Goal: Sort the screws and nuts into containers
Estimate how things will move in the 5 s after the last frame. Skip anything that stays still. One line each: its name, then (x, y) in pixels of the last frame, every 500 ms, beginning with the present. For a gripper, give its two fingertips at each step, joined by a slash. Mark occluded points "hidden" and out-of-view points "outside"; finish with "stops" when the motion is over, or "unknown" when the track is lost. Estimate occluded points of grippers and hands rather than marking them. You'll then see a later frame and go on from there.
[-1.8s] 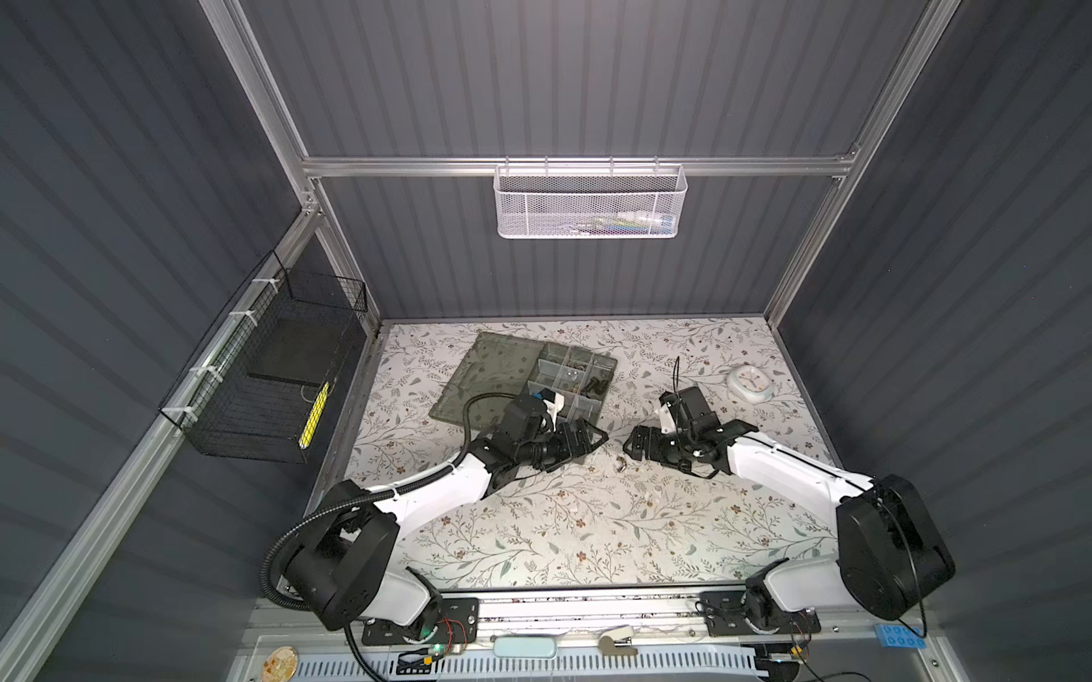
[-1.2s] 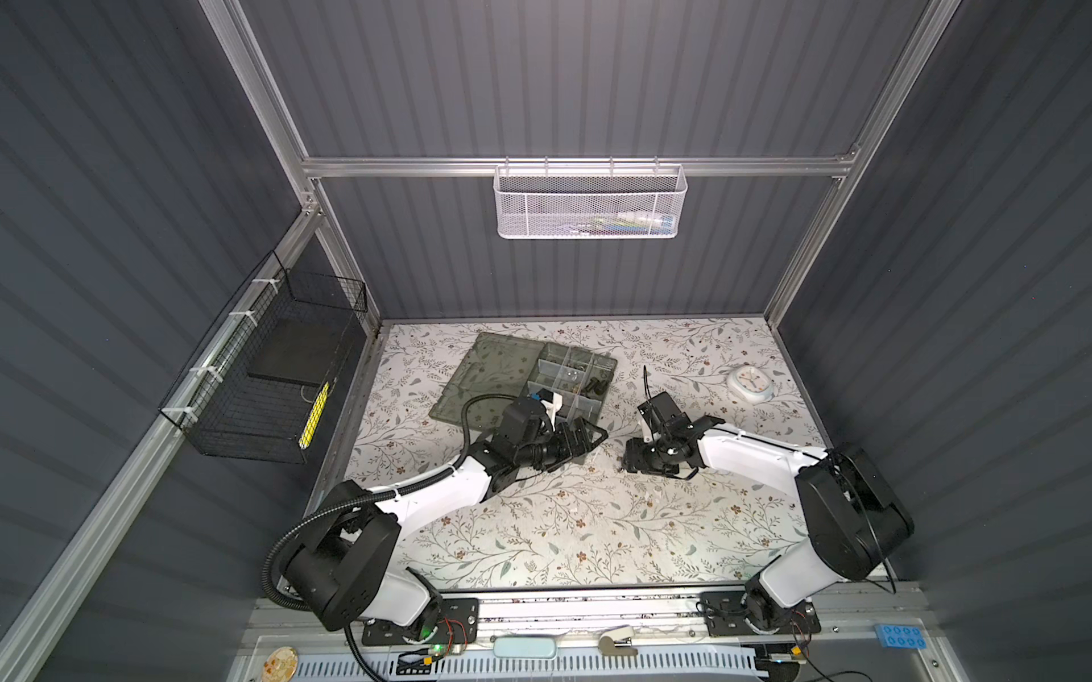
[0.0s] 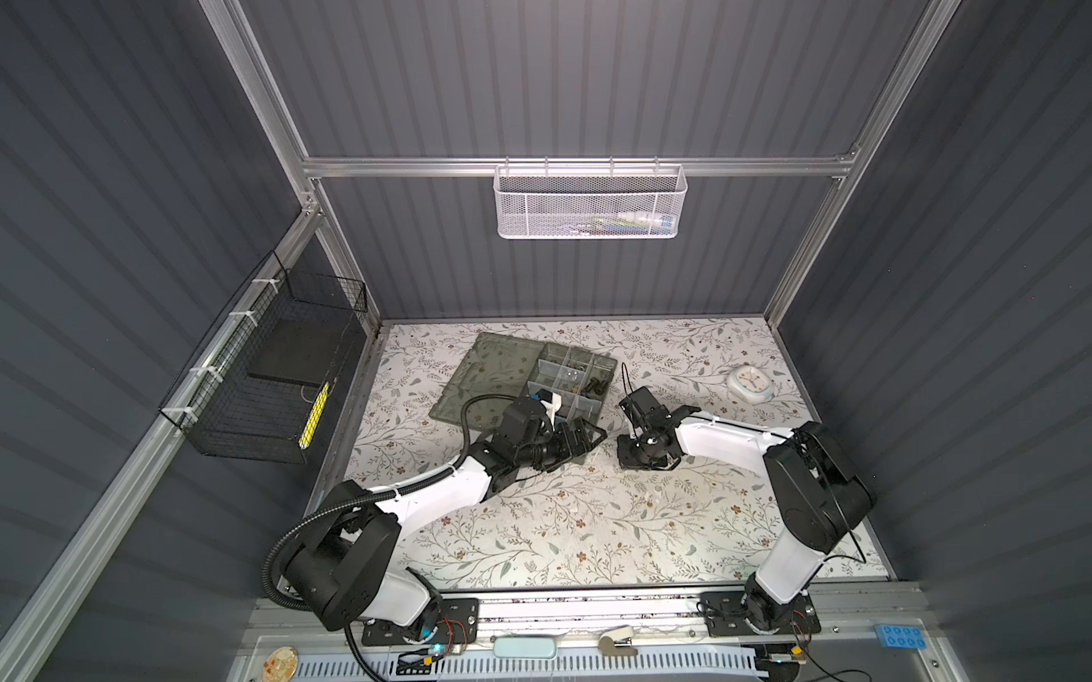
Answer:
small metal screw: hidden hidden (619, 440) (610, 390) (596, 355) (585, 341) (581, 346) (578, 351) (577, 356) stops
robot's left gripper: (578, 451)/(606, 435) (576, 452)/(605, 436) (579, 438)/(610, 425) (573, 428)/(603, 414) (562, 406)/(588, 387) (551, 395)/(574, 374) (548, 397)/(569, 374) (549, 397)/(569, 374) (547, 393)/(568, 370) (545, 397)/(567, 375) (577, 411)/(602, 392)
robot's right gripper: (624, 463)/(628, 463) (625, 461)/(627, 462) (623, 438)/(624, 439) (612, 388)/(613, 389) (597, 356)/(598, 357) (586, 341)/(587, 343) (580, 350)/(580, 352) (578, 352)/(579, 355) (578, 353)/(581, 359) (587, 326)/(598, 340) (613, 362)/(639, 378)

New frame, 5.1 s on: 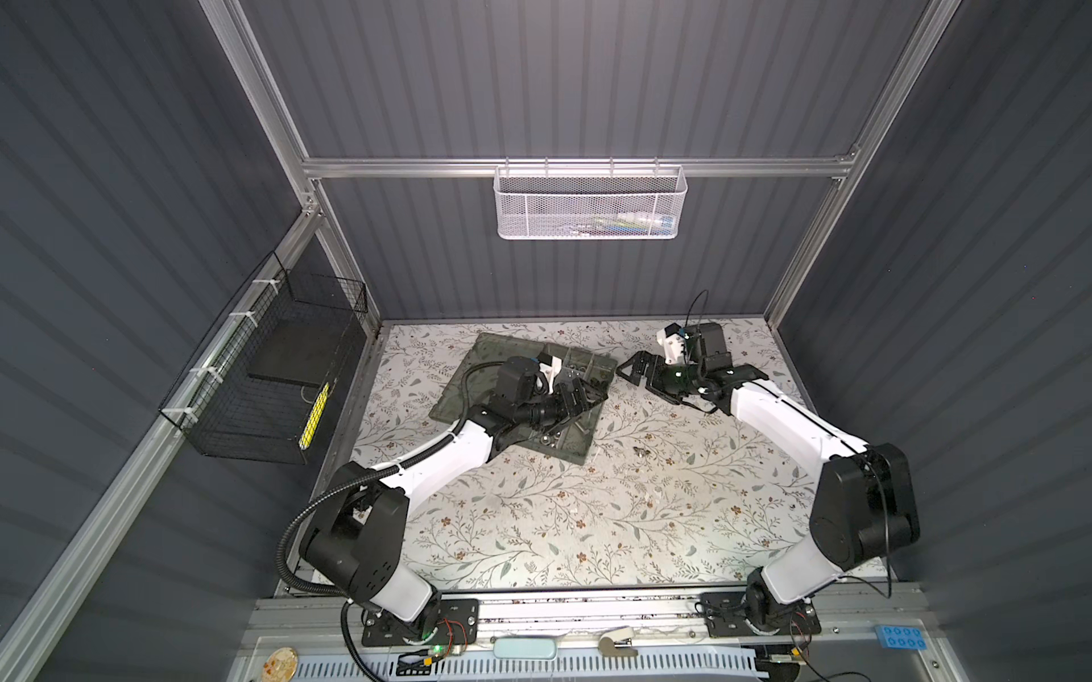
small metal screw: (642, 452) (642, 452) hidden hidden hidden hidden hidden (638, 440) (632, 411) (609, 353) (585, 344)
robot's left gripper: (580, 413)/(605, 395) (598, 428)/(625, 412) (598, 427)/(625, 412) (598, 428)/(625, 412) (597, 428)/(625, 412) (597, 428)/(625, 412) (596, 431)/(624, 415) (595, 432)/(623, 416) (589, 420)/(617, 404) (550, 400)/(574, 379) (528, 395)/(549, 371)
robot's right gripper: (618, 371)/(645, 386) (634, 430)/(664, 436) (632, 456)/(653, 455) (634, 449)/(652, 447) (632, 451)/(643, 449) (634, 456)/(639, 455) (632, 454)/(635, 453) (637, 445)/(639, 446) (634, 405)/(636, 406) (610, 347)/(611, 348) (585, 335)/(586, 337)

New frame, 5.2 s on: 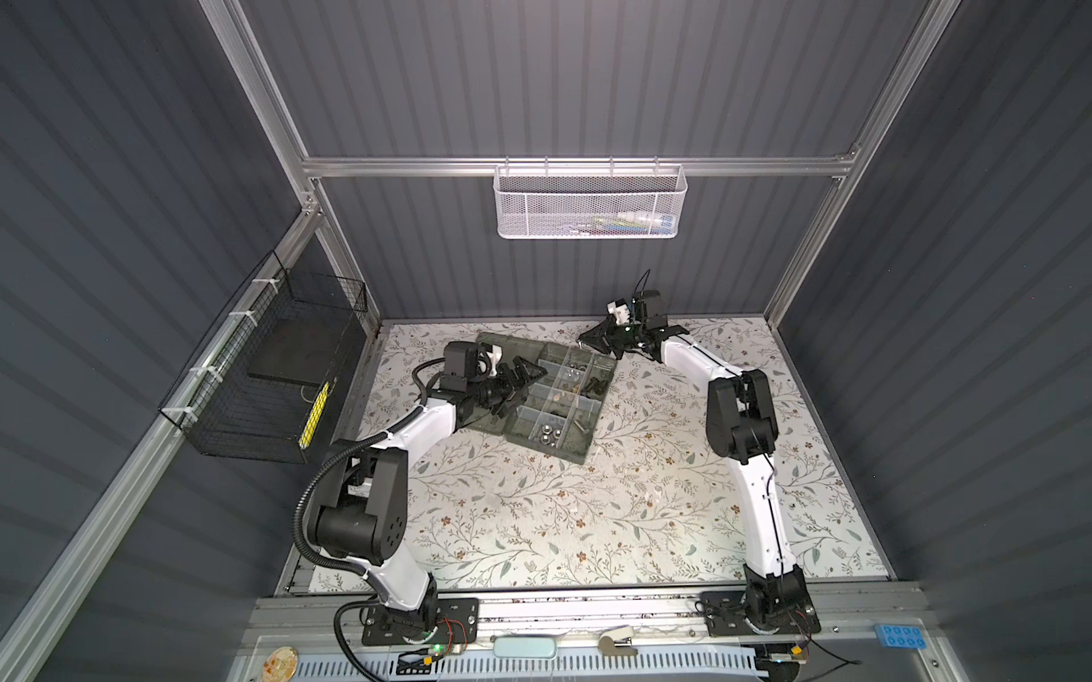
small metal screw: (577, 341) (575, 355) stops
robot's left gripper: (525, 397)/(545, 372) (524, 399)/(543, 374) (521, 397)/(542, 373) (490, 396)/(521, 379) (421, 416)/(459, 399) (393, 432)/(432, 415) (397, 432)/(436, 418) (411, 424)/(451, 415) stops
robot's right gripper: (579, 339)/(580, 340) (575, 352)/(578, 356) (575, 353)/(582, 360) (619, 327)/(643, 345) (716, 381)/(751, 402) (741, 404)/(782, 423) (735, 414)/(778, 430) (726, 415)/(769, 426) (725, 392)/(768, 402) stops

